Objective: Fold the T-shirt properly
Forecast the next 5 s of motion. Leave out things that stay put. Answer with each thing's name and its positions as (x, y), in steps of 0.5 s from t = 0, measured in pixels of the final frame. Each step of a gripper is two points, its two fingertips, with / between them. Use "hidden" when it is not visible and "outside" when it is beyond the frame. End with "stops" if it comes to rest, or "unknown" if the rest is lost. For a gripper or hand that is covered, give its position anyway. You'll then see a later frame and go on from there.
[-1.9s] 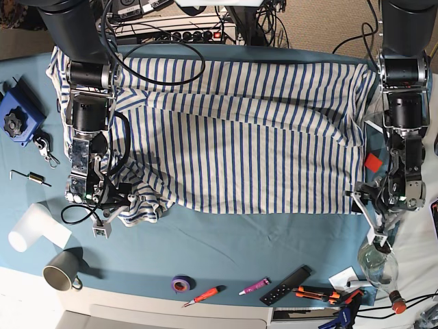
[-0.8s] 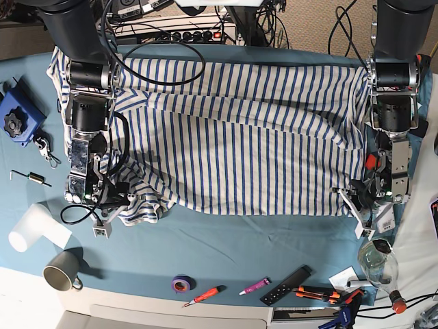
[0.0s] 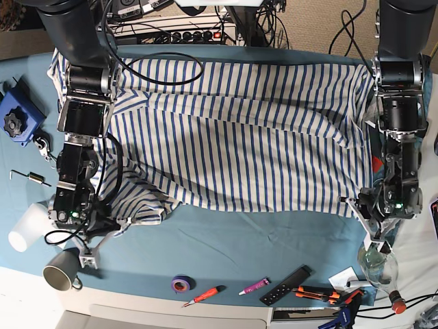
blue and white striped T-shirt: (215, 136) (216, 135) (214, 134) (212, 130) (210, 125) (207, 123) (207, 123) (207, 123) (207, 123) (207, 123) (208, 117)
robot's left gripper: (360, 212)/(358, 212) (354, 209)/(352, 209) (353, 216)/(352, 216) (363, 195)/(361, 194) (364, 175)/(363, 174) (362, 169)/(361, 168) (362, 169)/(361, 168) (362, 169)/(361, 168) (362, 169)/(361, 168) (362, 168)/(361, 168) (359, 156)/(358, 155)
robot's right gripper: (107, 218)/(106, 218) (88, 198)/(88, 198) (53, 190)/(53, 189) (42, 177)/(42, 177) (23, 159)/(23, 159) (33, 162)/(33, 162) (78, 198)/(66, 199) (119, 183)/(108, 185) (114, 181)/(114, 181) (107, 201)/(107, 201) (92, 176)/(91, 176)

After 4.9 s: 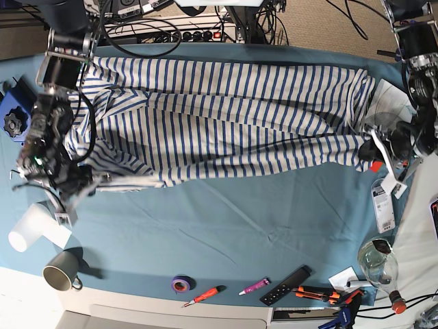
blue and white striped T-shirt: (208, 119) (209, 111) (208, 104) (208, 99) (208, 99) (208, 99) (208, 99) (208, 99) (196, 99) (184, 99) (172, 99)
robot's left gripper: (361, 159)/(359, 158) (372, 149)/(370, 149) (372, 130)/(371, 129) (383, 113)/(382, 112) (374, 103)/(373, 103) (377, 112)/(364, 107) (366, 111)/(350, 107) (363, 107)/(353, 106) (361, 111)/(358, 110) (321, 117)/(319, 115) (255, 108)/(253, 106)
robot's right gripper: (94, 183)/(94, 183) (84, 148)/(83, 148) (74, 113)/(74, 113) (57, 105)/(57, 105) (56, 104)/(56, 104) (60, 104)/(52, 104) (60, 105)/(52, 104) (60, 105)/(52, 105) (60, 106)/(52, 106) (59, 109)/(51, 108) (58, 111)/(50, 110)

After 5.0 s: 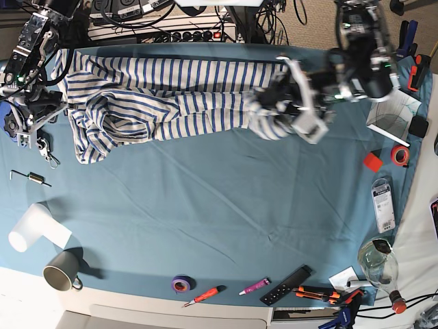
blue and white striped T-shirt: (172, 99) (166, 98) (162, 97) stops
robot's left gripper: (255, 108)/(253, 106) (207, 109)/(205, 106) (189, 109)/(187, 107) (167, 112)/(156, 96) (191, 109)/(191, 108) (199, 100)/(198, 99) (159, 96)/(159, 96) (162, 122)/(161, 122) (189, 128)/(189, 128) (234, 101)/(234, 101) (233, 99)/(233, 98)
robot's right gripper: (58, 111)/(50, 110) (58, 111)/(50, 110) (58, 111)/(50, 110) (58, 114)/(50, 112) (57, 116)/(49, 114) (57, 116)/(49, 115) (57, 115)/(50, 114) (57, 115)/(50, 114) (55, 122)/(48, 121) (57, 122)/(49, 121) (72, 113)/(54, 111)

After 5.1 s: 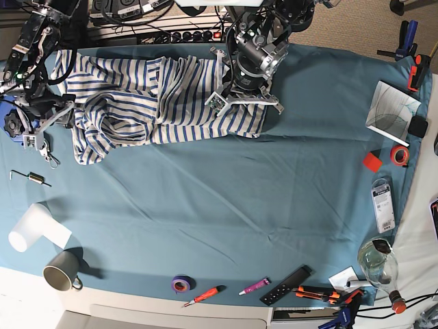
blue and white striped T-shirt: (162, 101) (162, 101) (162, 101) (163, 119) (148, 128) (151, 127) (158, 124) (168, 120) (189, 112) stops
robot's left gripper: (233, 99)/(233, 98) (233, 99)/(233, 98) (233, 99)/(233, 98) (228, 98)/(227, 98) (208, 102)/(208, 101) (209, 103)/(209, 103) (217, 114)/(217, 114) (263, 125)/(263, 125) (288, 123)/(288, 123) (294, 125)/(294, 125) (294, 125)/(294, 125)
robot's right gripper: (74, 117)/(57, 115) (90, 108)/(76, 106) (97, 103)/(95, 103) (86, 162)/(84, 162) (64, 176)/(62, 175) (121, 182)/(119, 182) (123, 161)/(122, 162) (133, 134)/(131, 136) (185, 92)/(184, 95) (211, 83)/(210, 86) (215, 75)/(213, 86)

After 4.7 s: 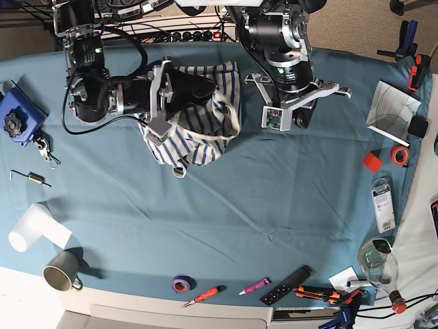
blue and white striped T-shirt: (192, 112) (185, 113) (181, 113) (181, 113) (181, 113) (183, 112) (185, 109) (186, 106) (185, 104) stops
robot's left gripper: (294, 125)/(294, 125) (294, 125)/(293, 125) (293, 127)/(293, 127) (276, 128)/(275, 128) (246, 123)/(245, 123) (238, 114)/(238, 114) (237, 116)/(237, 115) (237, 116)/(237, 115) (233, 113)/(232, 113) (202, 104)/(202, 104) (243, 124)/(243, 123)
robot's right gripper: (208, 80)/(205, 88) (205, 88)/(202, 100) (164, 124)/(164, 124) (116, 156)/(116, 157) (105, 164)/(105, 164) (158, 140)/(157, 140) (160, 102)/(160, 102) (169, 95)/(169, 96) (175, 112)/(175, 112) (198, 121)/(198, 121) (177, 158)/(176, 158)

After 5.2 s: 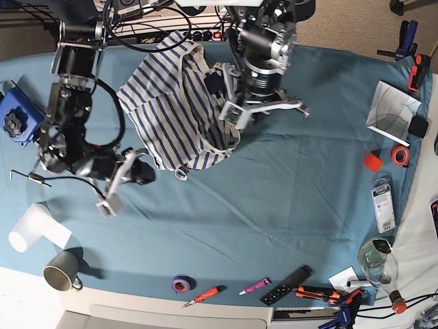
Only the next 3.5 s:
robot's left gripper: (255, 126)/(255, 126) (324, 128)/(324, 128) (343, 102)/(343, 102) (338, 74)/(338, 74) (337, 34)/(336, 34) (332, 8)/(331, 8) outside (323, 6)/(323, 6)
robot's right gripper: (152, 169)/(151, 169) (140, 128)/(140, 129) (133, 95)/(133, 95) (122, 65)/(122, 65) (127, 14)/(127, 15) outside outside outside

